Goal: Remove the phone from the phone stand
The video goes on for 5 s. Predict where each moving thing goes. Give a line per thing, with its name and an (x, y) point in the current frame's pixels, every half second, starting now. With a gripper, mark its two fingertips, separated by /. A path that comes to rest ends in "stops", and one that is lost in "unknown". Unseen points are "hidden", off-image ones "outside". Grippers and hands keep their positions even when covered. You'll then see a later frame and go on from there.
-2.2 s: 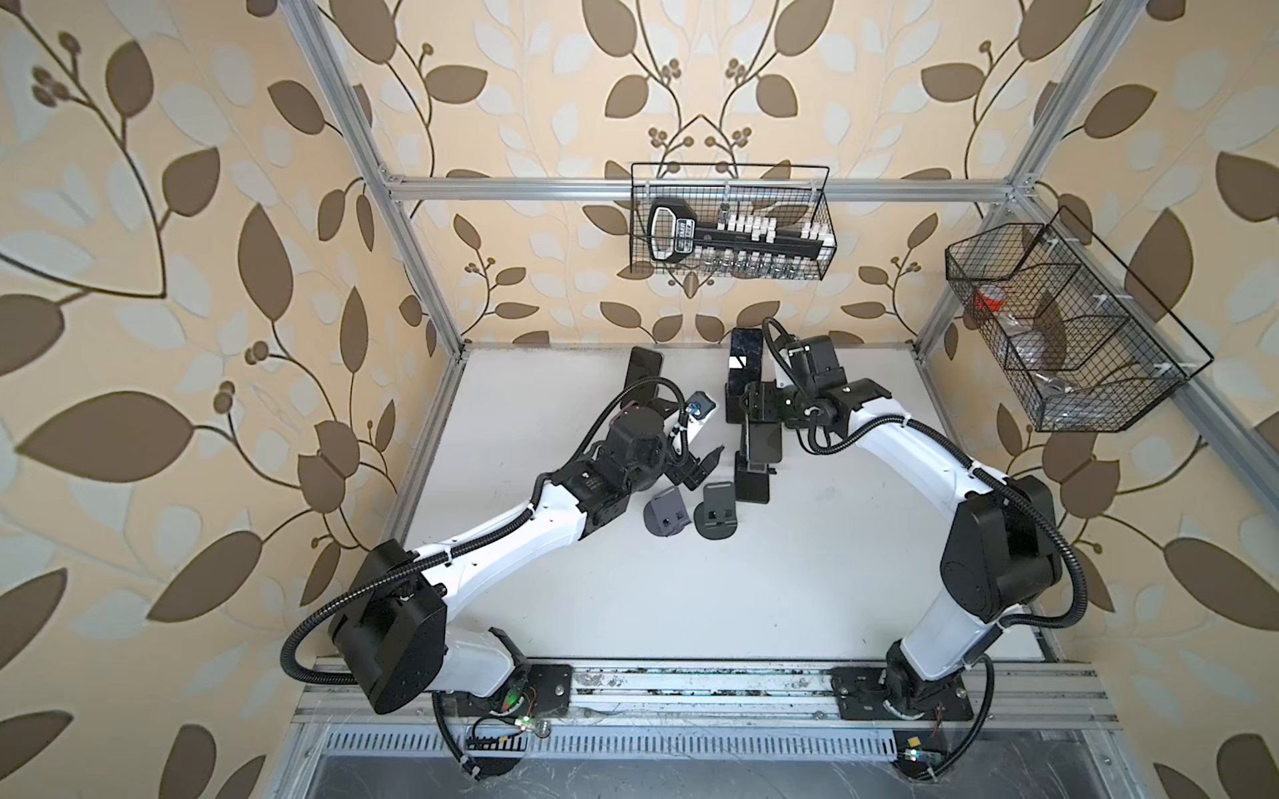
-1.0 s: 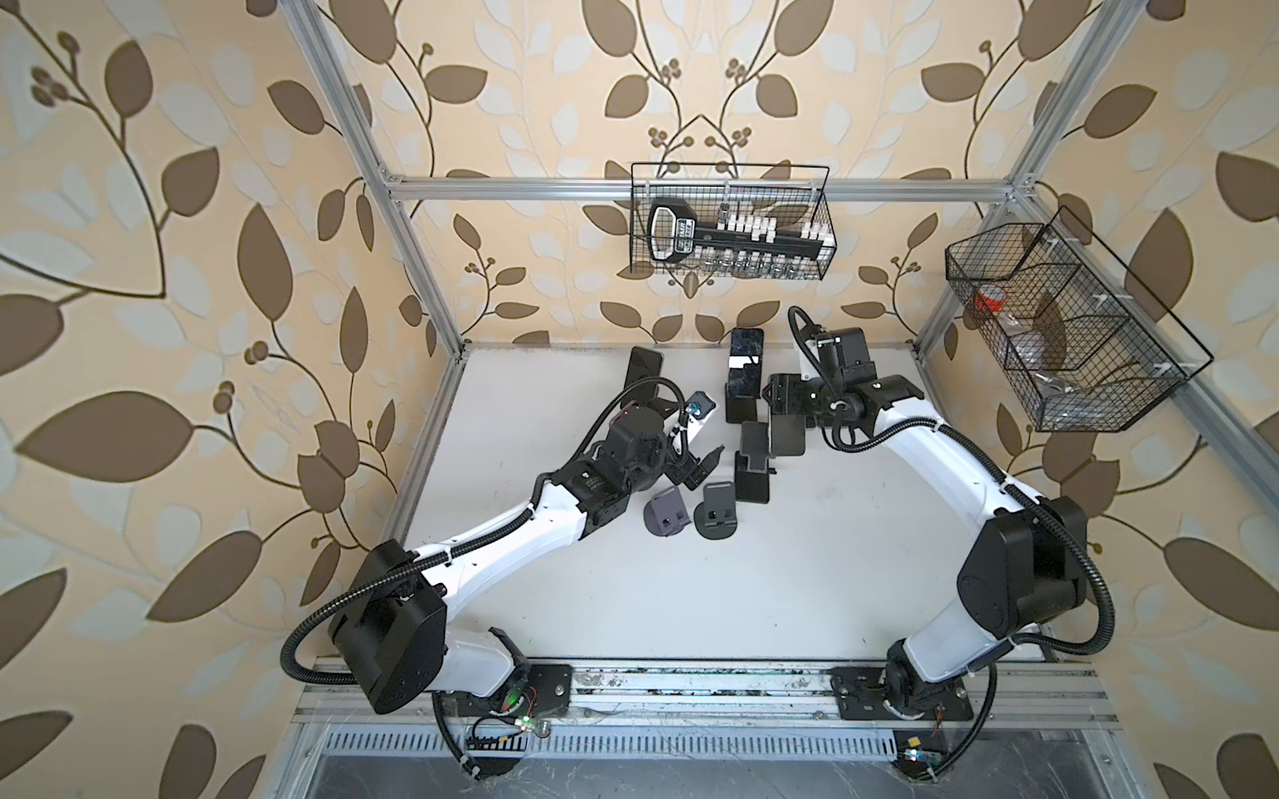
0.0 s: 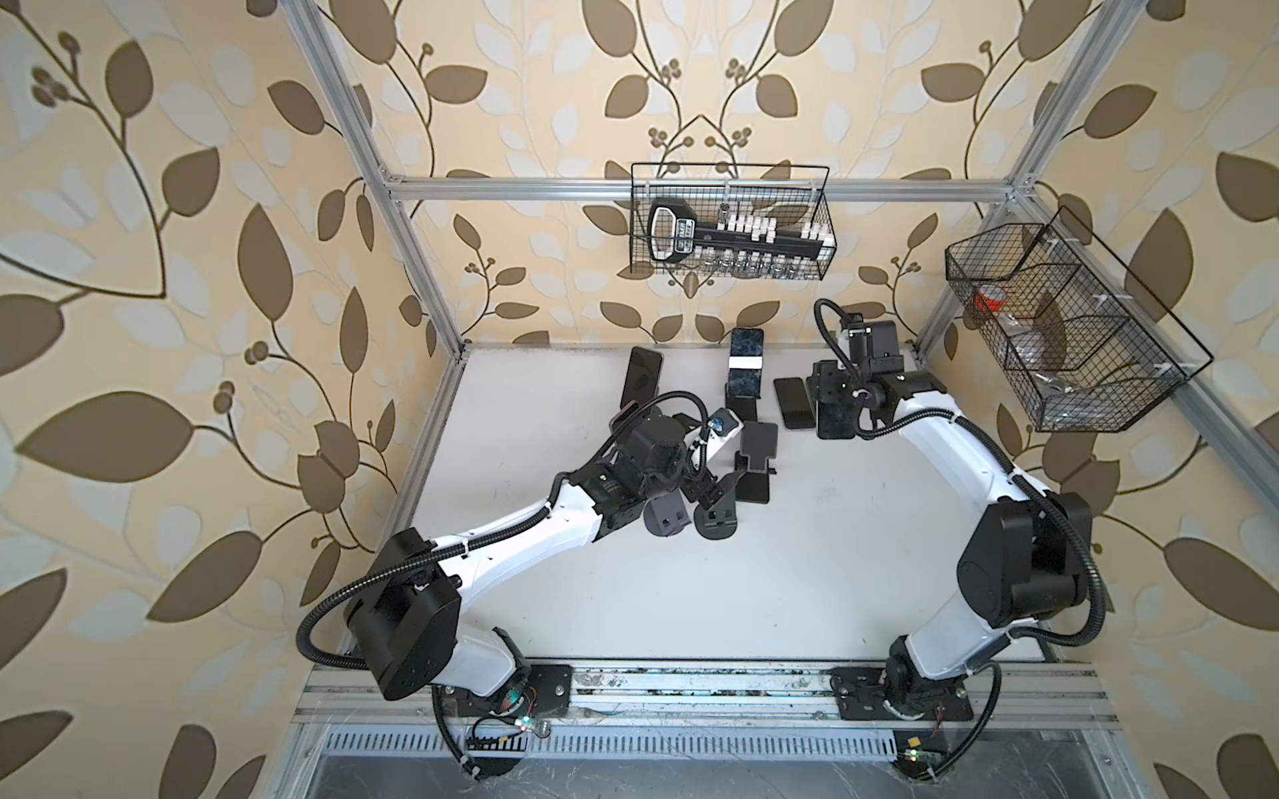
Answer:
black phone: (833, 403) (846, 402) (856, 398) (863, 396) (868, 397) (875, 398) (874, 400) (869, 401) stops
robot's left gripper: (706, 428)/(740, 472) (733, 413)/(767, 456) (747, 408)/(783, 446) (759, 406)/(794, 440) (768, 413)/(804, 445) stops
robot's right gripper: (816, 378)/(852, 378) (823, 386)/(858, 383) (839, 377)/(874, 374) (850, 381)/(884, 377) (853, 382)/(886, 378) (860, 378)/(892, 377) (855, 379)/(886, 379) (849, 386)/(880, 387) stops

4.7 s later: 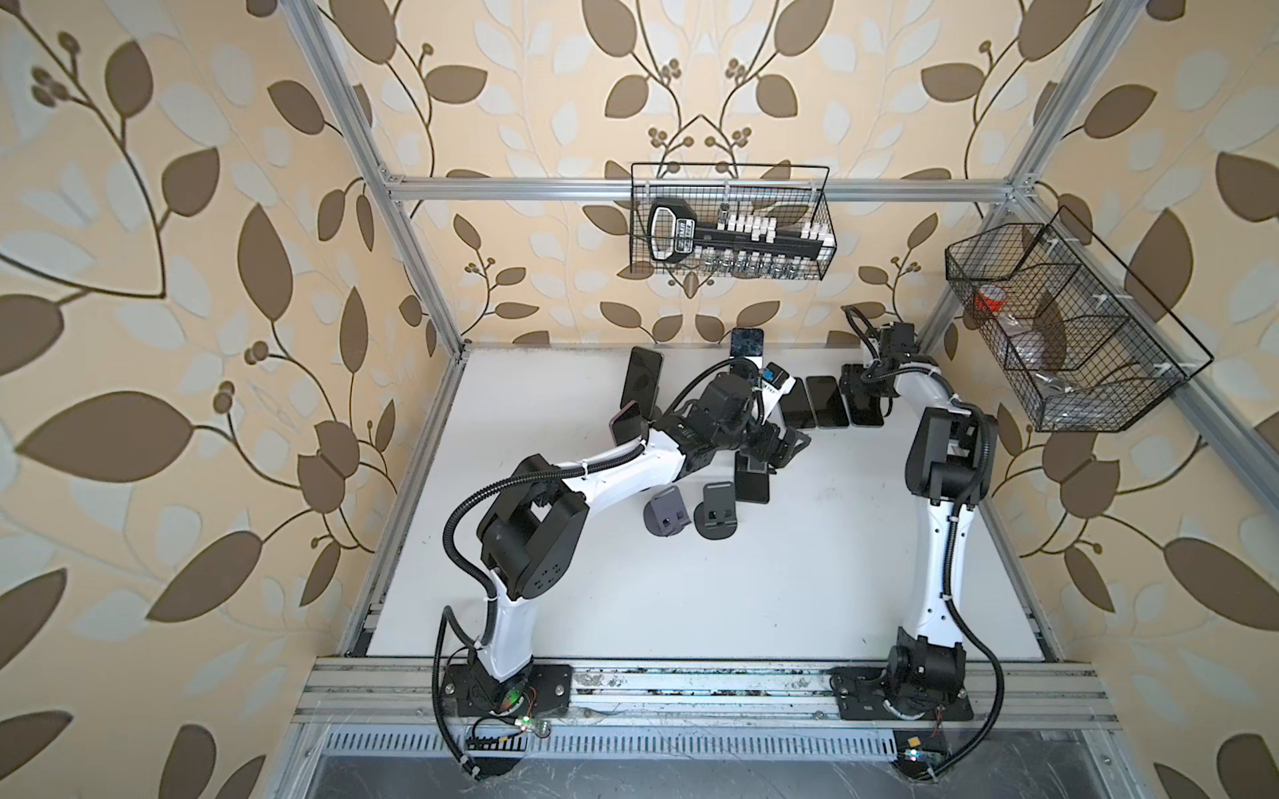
robot's left gripper: (773, 414)/(810, 440) (773, 414)/(810, 440) (773, 413)/(810, 439) (774, 413)/(811, 438) (775, 412)/(812, 437) (776, 411)/(813, 437) (774, 398)/(812, 427) (748, 375)/(792, 411) (710, 377)/(757, 414) (648, 400)/(699, 441) (605, 446)/(655, 488)
robot's right gripper: (842, 383)/(875, 385) (841, 383)/(876, 386) (843, 384)/(875, 388) (847, 384)/(879, 391) (843, 382)/(874, 390) (844, 379)/(875, 387) (845, 364)/(873, 375) (825, 357)/(851, 370) (797, 349)/(823, 361) (761, 346)/(791, 354) (701, 386)/(736, 386)

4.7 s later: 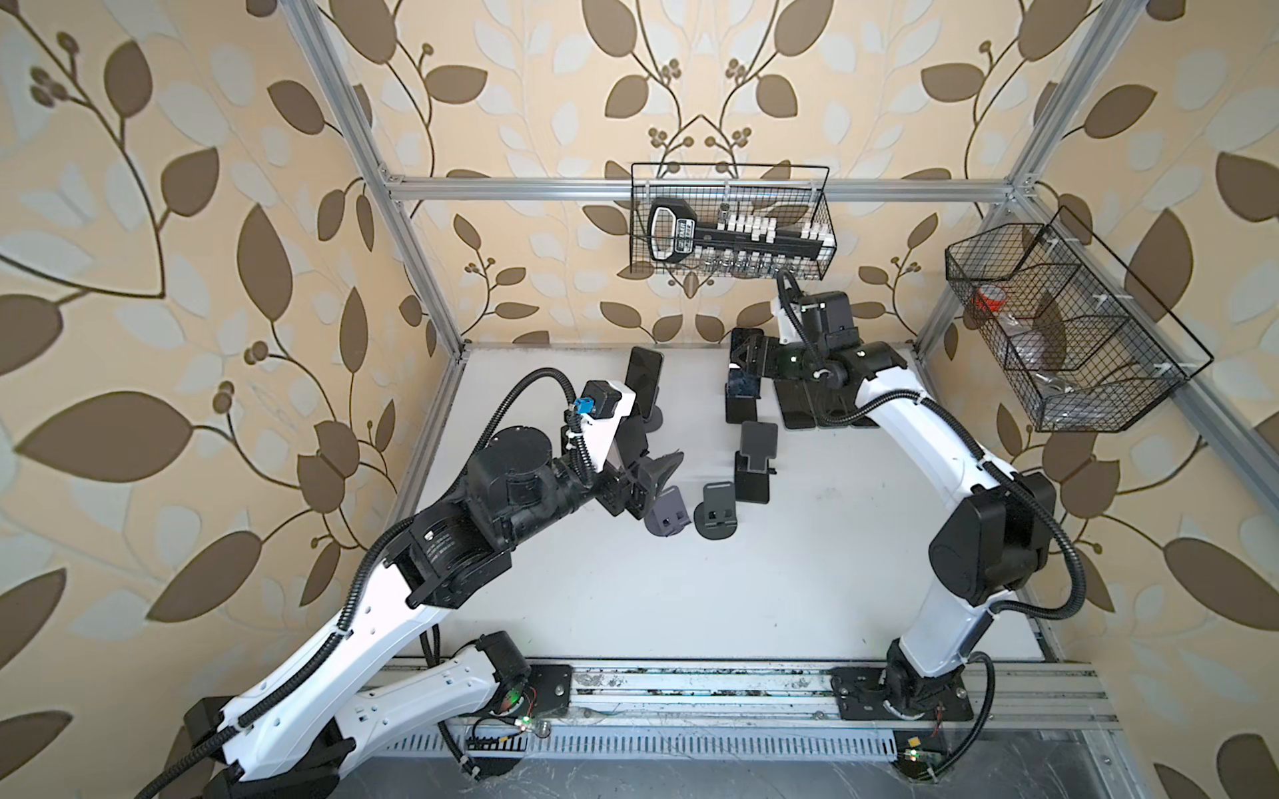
robot's left gripper: (629, 415)/(680, 456) (594, 470)/(642, 509) (578, 505)/(625, 538) (552, 504)/(605, 531) (546, 502)/(601, 527) (547, 500)/(601, 525) (549, 500)/(603, 524) (542, 499)/(597, 522) (551, 502)/(603, 531) (560, 505)/(609, 539) (561, 504)/(609, 540)
robot's right gripper: (735, 356)/(767, 362) (689, 407)/(724, 403) (691, 433)/(722, 422) (678, 453)/(703, 433) (660, 465)/(685, 439) (671, 462)/(696, 435) (676, 462)/(705, 431) (663, 470)/(692, 438) (654, 467)/(685, 434) (653, 462)/(685, 428) (645, 463)/(677, 427)

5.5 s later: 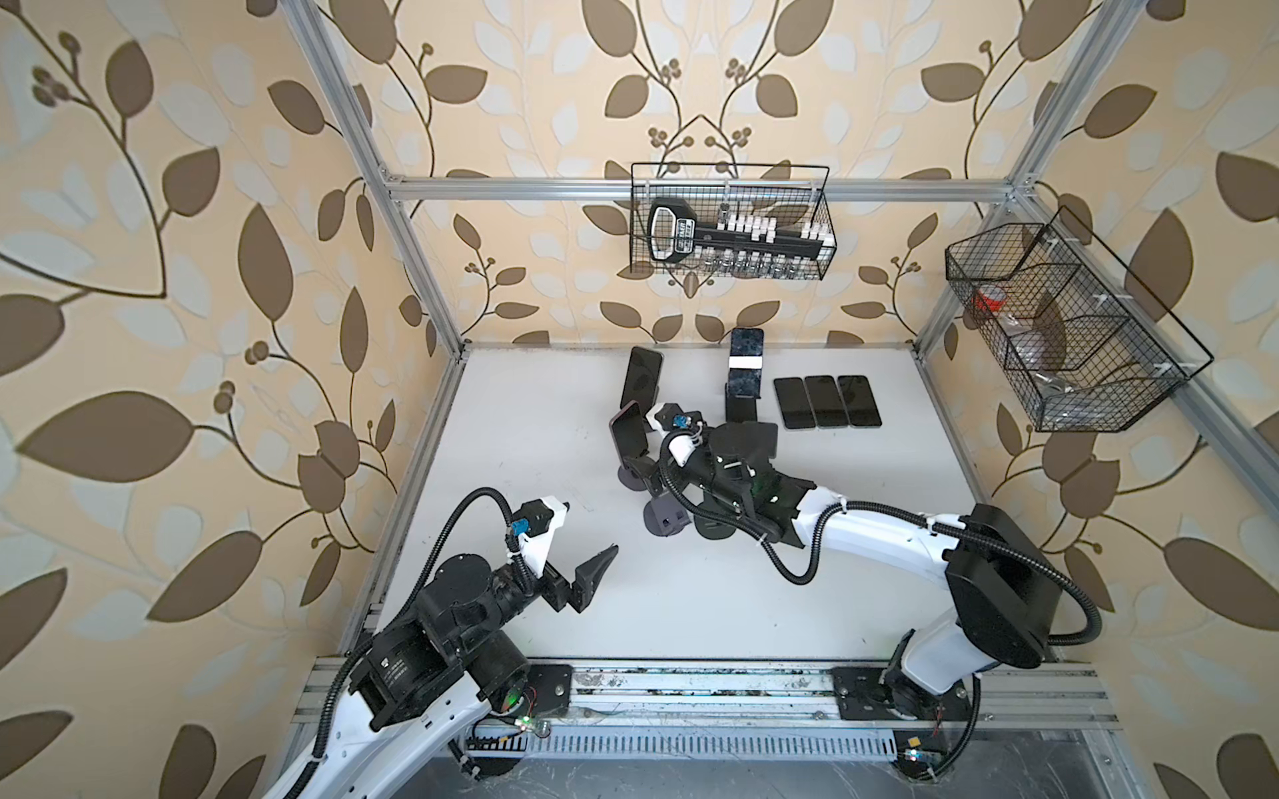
robot's right gripper: (626, 459)/(661, 420) (615, 448)/(652, 412) (615, 442)/(653, 407) stops

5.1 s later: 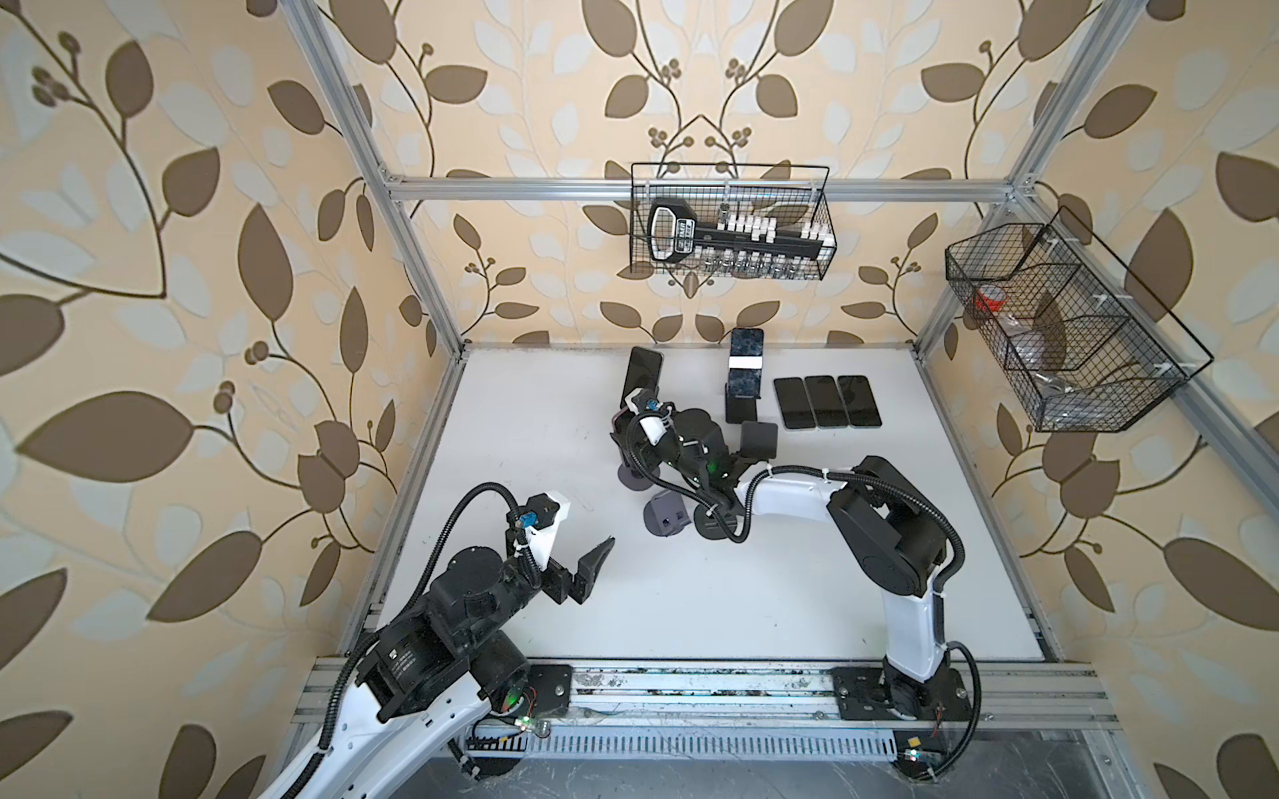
purple-edged phone: (632, 433) (633, 433) (633, 432) (635, 430) (636, 429) (636, 428) (636, 426) (637, 422) (638, 421) (642, 417) (656, 413)
robot's right gripper: (613, 434)/(642, 407) (614, 429)/(642, 404) (615, 429)/(642, 405) (617, 428)/(643, 405) (617, 428)/(642, 406) (616, 428)/(642, 406) (616, 425)/(642, 403) (617, 420)/(643, 398) (619, 423)/(645, 400) (621, 419)/(648, 395) (631, 413)/(657, 388)

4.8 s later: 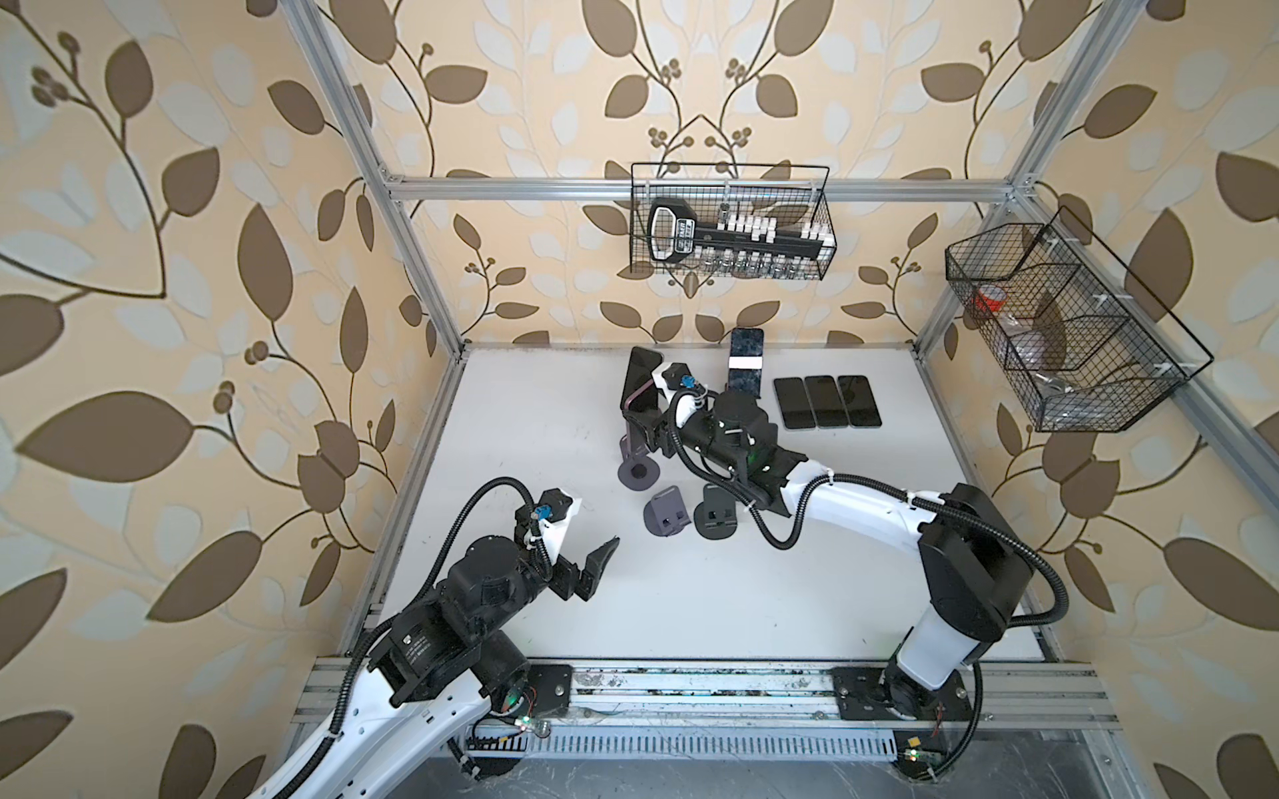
purple-edged phone: (646, 411) (671, 414) (696, 417) (733, 426) (769, 437) (786, 448) (799, 450) (819, 452) (839, 455) (827, 461) (835, 465)
robot's left gripper: (569, 506)/(617, 541) (571, 506)/(619, 540) (571, 503)/(619, 538) (586, 487)/(633, 522) (623, 462)/(667, 501) (667, 436)/(705, 480) (692, 428)/(725, 479) (712, 457)/(735, 521) (721, 469)/(741, 534) (740, 492)/(754, 560) (751, 514)/(762, 583)
robot's right gripper: (626, 411)/(652, 387) (640, 409)/(667, 384) (675, 414)/(704, 387) (723, 422)/(755, 395) (756, 430)/(791, 407) (767, 439)/(803, 420) (773, 447)/(811, 433) (807, 429)/(845, 423) (823, 432)/(860, 431) stops

